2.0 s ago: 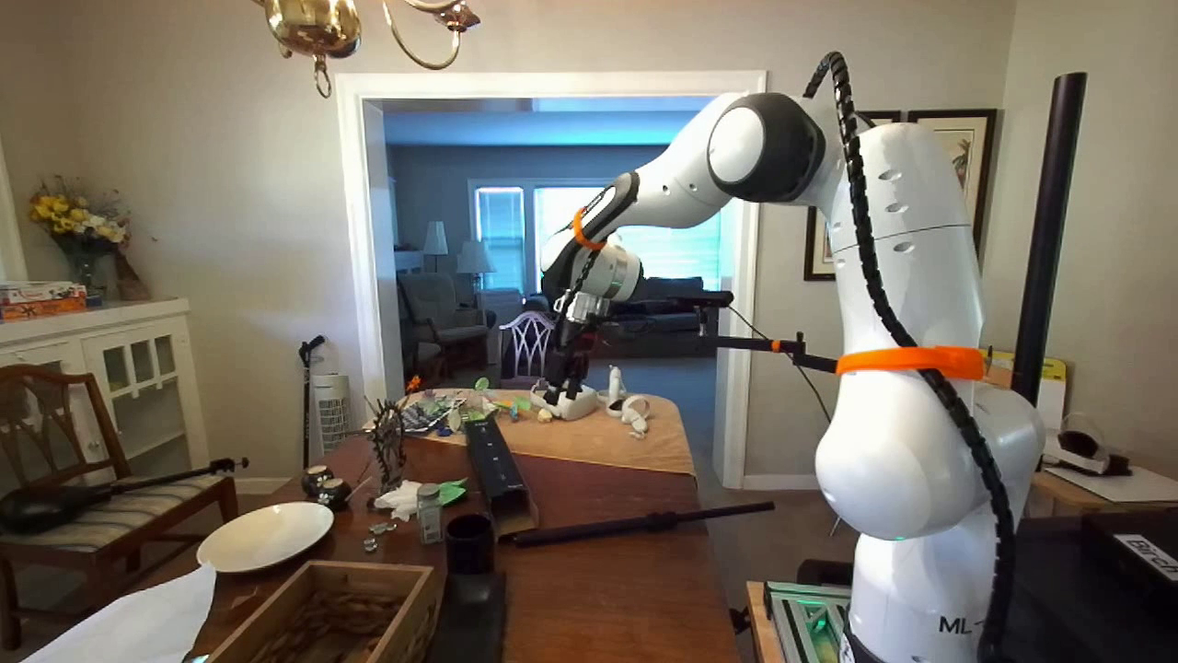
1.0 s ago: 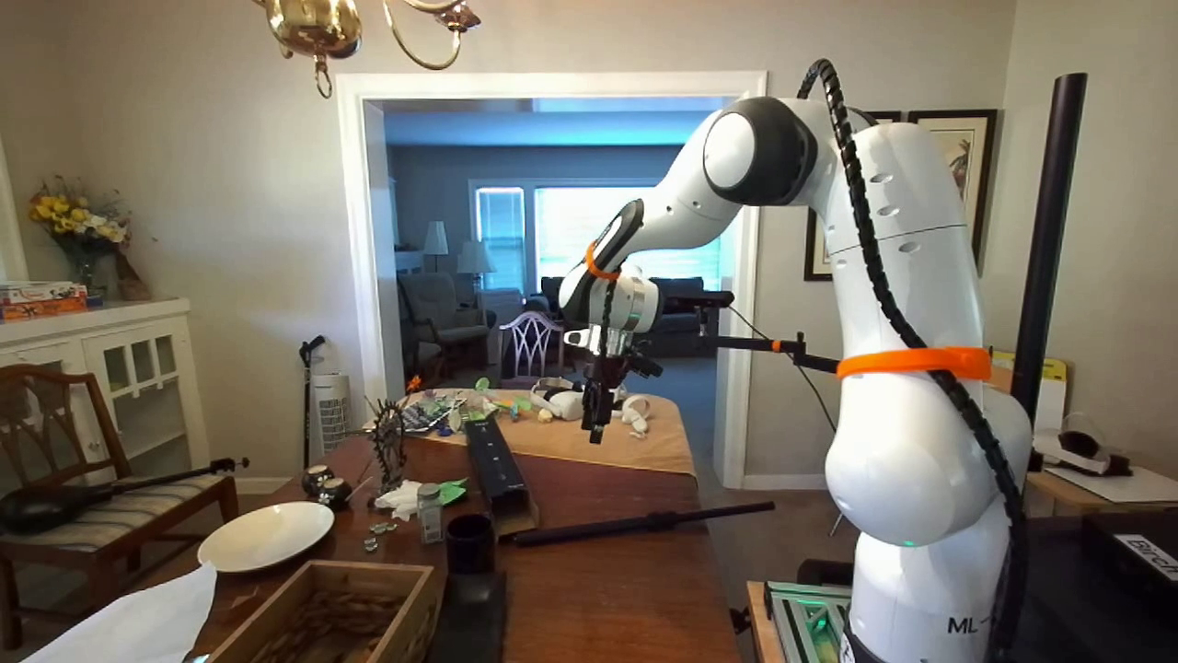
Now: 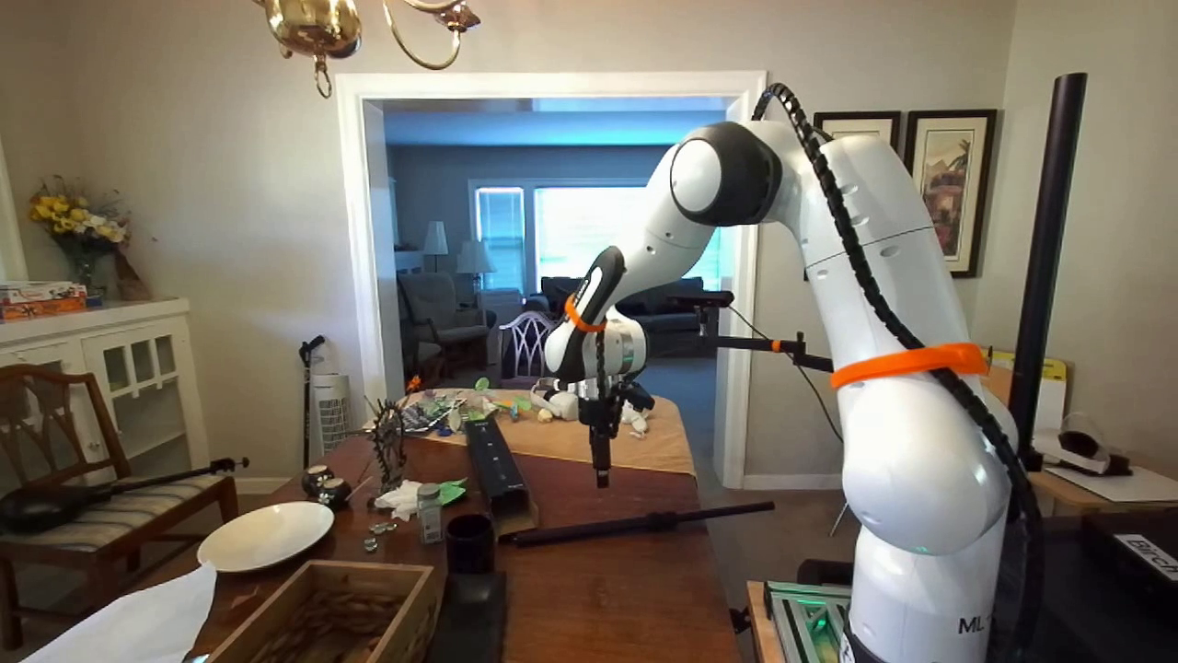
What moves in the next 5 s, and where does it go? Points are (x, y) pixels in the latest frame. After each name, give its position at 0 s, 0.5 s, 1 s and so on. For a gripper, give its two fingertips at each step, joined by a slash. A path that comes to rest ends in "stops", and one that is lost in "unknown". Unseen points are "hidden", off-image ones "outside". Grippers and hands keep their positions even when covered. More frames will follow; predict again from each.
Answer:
gripper: (599, 468)/(604, 486) (605, 478)/(615, 495) (603, 488)/(614, 509) (602, 496)/(614, 520) (607, 495)/(618, 521) (603, 499)/(614, 525) (601, 500)/(610, 526) (616, 513)/(622, 537) (616, 526)/(617, 535) (606, 517)/(608, 525) (598, 506)/(599, 513)

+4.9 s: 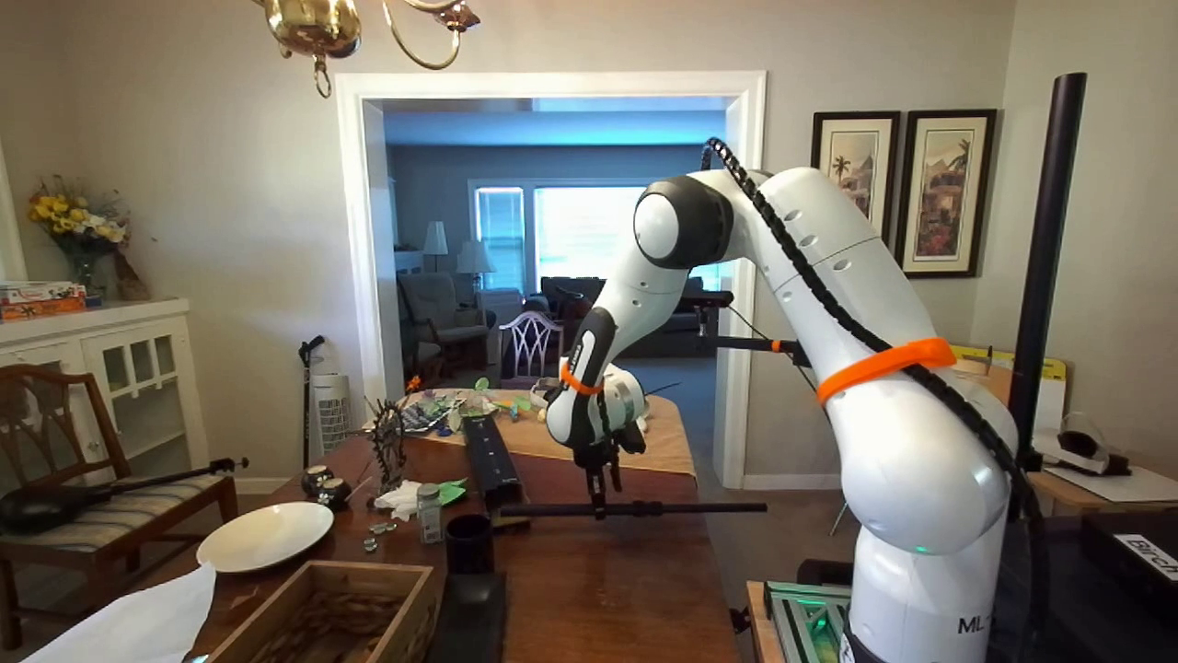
black telescoping rod: (631, 508) (628, 498) (621, 492) (617, 496) (607, 498) (594, 500) (580, 501) (566, 500) (554, 500) (546, 503) (542, 509)
gripper: (599, 509)/(601, 517) (596, 496)/(596, 503) (581, 483)/(577, 490) (577, 483)/(573, 490) (566, 483)/(559, 489) (553, 485)/(545, 491) (537, 478)/(529, 484) (525, 476)/(516, 481) (530, 474)/(520, 479) (524, 473)/(514, 477) (517, 478)/(506, 482)

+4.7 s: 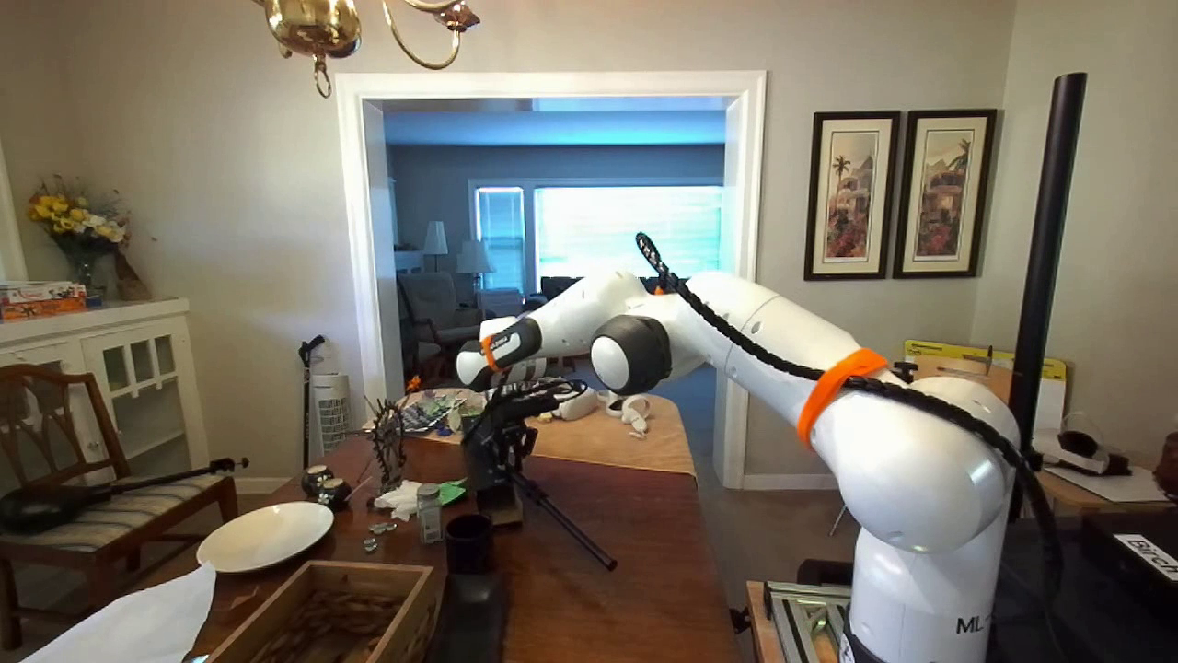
black telescoping rod: (543, 505) (541, 511) (539, 518) (572, 514) (614, 499) (664, 469) (660, 474) (656, 478) stops
gripper: (521, 474)/(510, 478) (518, 478)/(507, 482) (519, 478)/(508, 482) (525, 469)/(497, 479) (526, 465)/(491, 476) (526, 460)/(488, 468) (528, 458)/(490, 464) (553, 442)/(516, 449) (596, 439)/(562, 448) (625, 451)/(593, 461) (651, 457)/(622, 467)

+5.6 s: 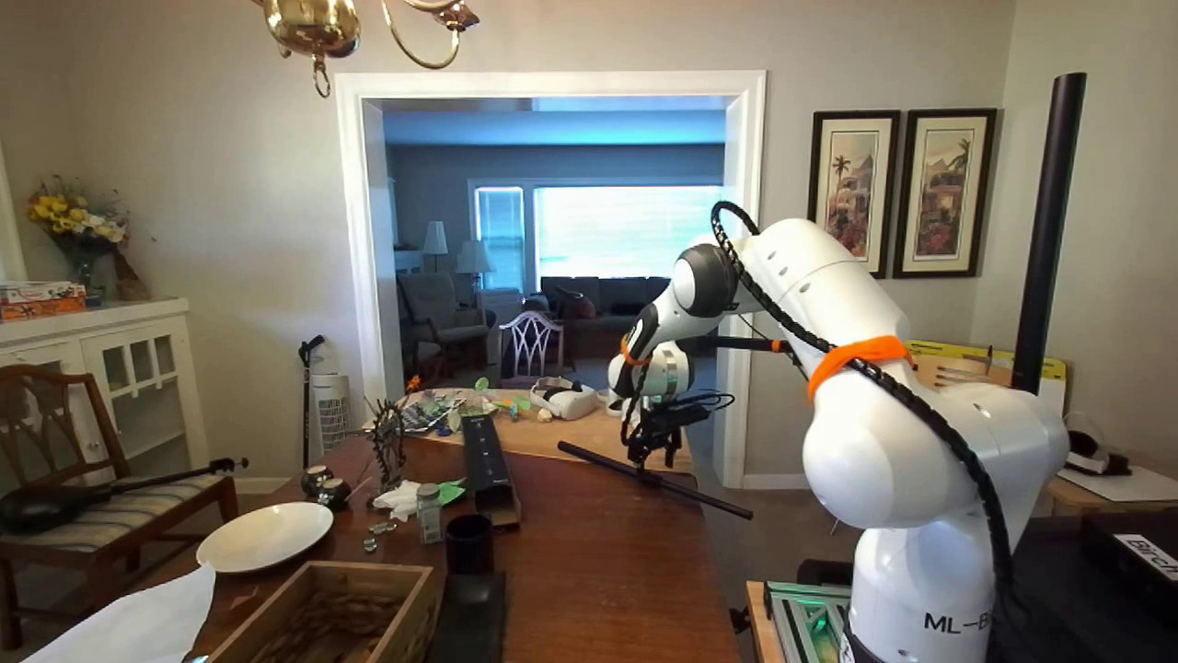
black telescoping rod: (653, 481) (652, 482) (650, 486) (610, 481) (569, 474) (541, 462) (521, 453) (530, 448) (532, 440) stops
gripper: (669, 466)/(643, 476) (660, 478)/(642, 483) (653, 482)/(642, 484) (624, 484)/(613, 486) (567, 470)/(556, 471) (536, 456)/(524, 456) (527, 451)/(514, 452) (534, 447)/(521, 448) (536, 437)/(523, 438) stops

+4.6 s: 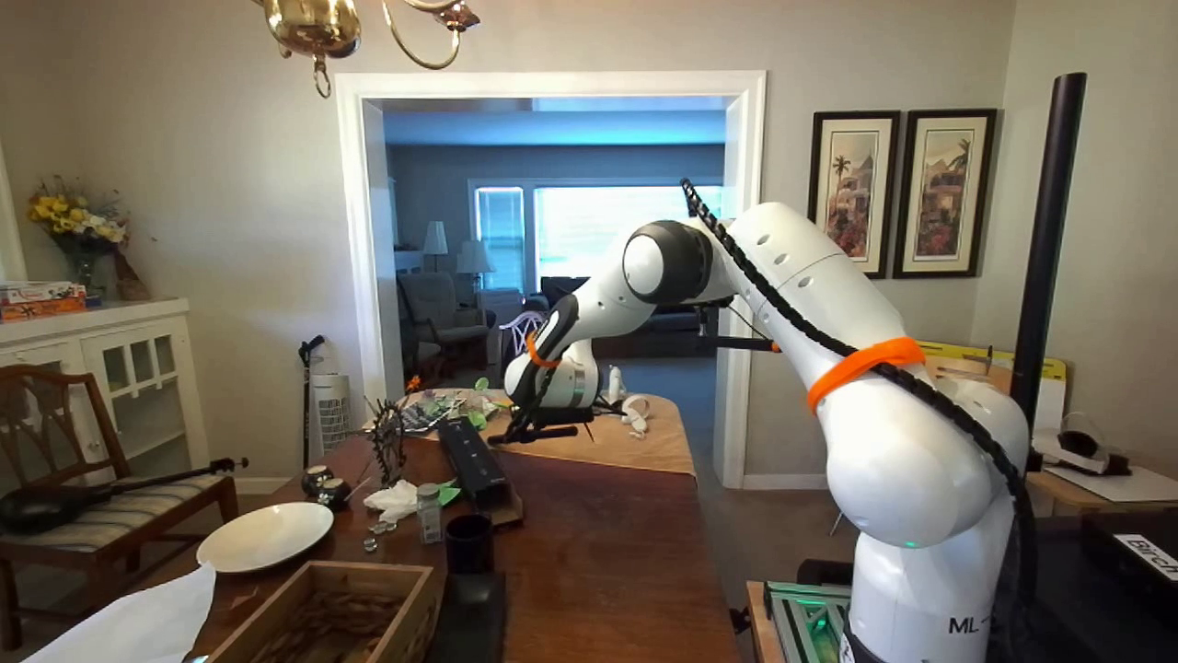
black telescoping rod: (530, 436) (527, 437) (524, 438) (521, 438) (519, 438) (515, 443) (509, 449) (501, 454) (493, 459) (486, 463) (483, 464)
gripper: (534, 433)/(522, 435) (537, 431)/(525, 433) (531, 429)/(518, 430) (523, 432)/(510, 434) (519, 430)/(506, 432) (514, 432)/(502, 435) (509, 438)/(496, 440) (501, 444)/(488, 447) (493, 448)/(481, 449) (485, 450)/(472, 451) (481, 452)/(468, 452)

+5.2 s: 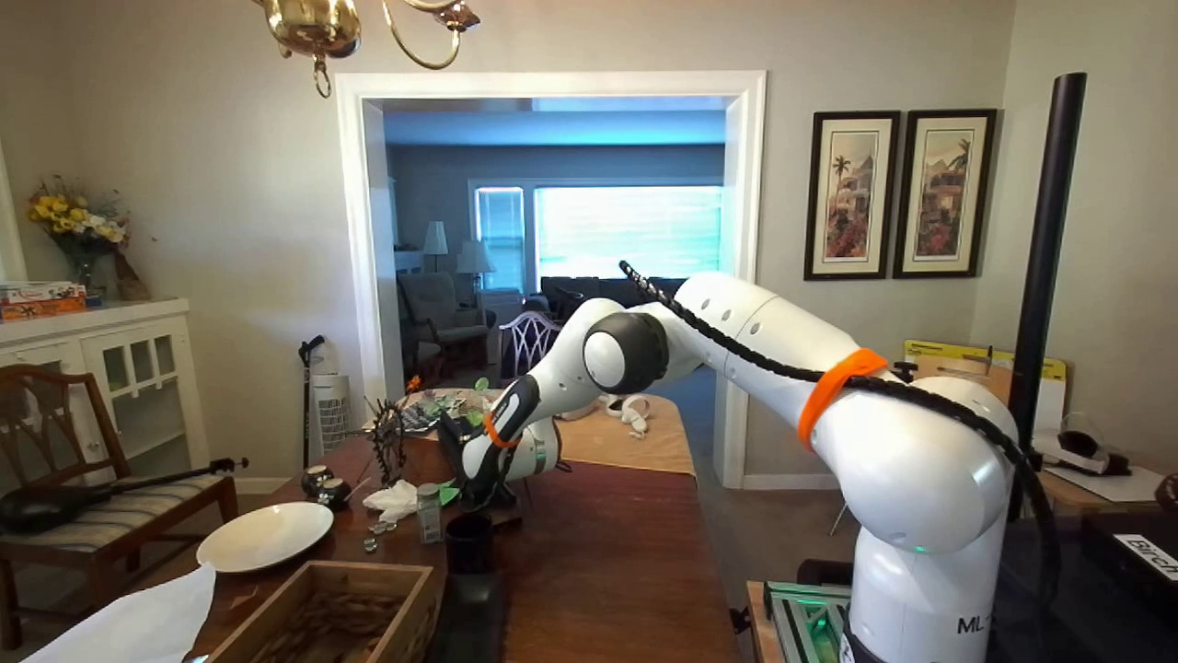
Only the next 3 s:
gripper: (481, 452)/(468, 452) (485, 449)/(464, 450) (493, 447)/(458, 449) (492, 444)/(457, 446) (499, 436)/(465, 439) (511, 434)/(475, 437) (528, 443)/(491, 448)

